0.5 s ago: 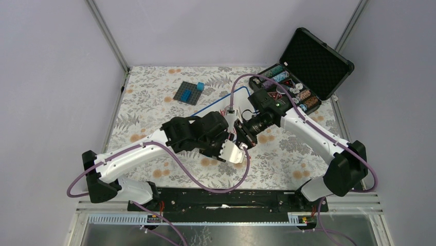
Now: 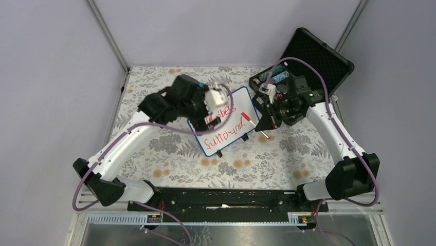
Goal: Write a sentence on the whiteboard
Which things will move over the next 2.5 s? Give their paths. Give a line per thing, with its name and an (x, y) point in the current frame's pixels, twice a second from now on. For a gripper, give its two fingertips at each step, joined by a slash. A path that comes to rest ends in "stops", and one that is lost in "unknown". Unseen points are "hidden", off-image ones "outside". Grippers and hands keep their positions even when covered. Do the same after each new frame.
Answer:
red-capped marker: (255, 126) (289, 137) (296, 146) stops
robot's left gripper: (206, 108)/(214, 129) (166, 96)/(182, 100) (151, 112)/(167, 111) (152, 115)/(167, 116) (148, 107)/(163, 106) (123, 97)/(138, 93)
robot's right gripper: (256, 129)/(256, 129) (290, 143)/(290, 143) (297, 148)/(297, 148) (292, 151)/(302, 147) (286, 123)/(301, 118) (292, 97)/(307, 95)

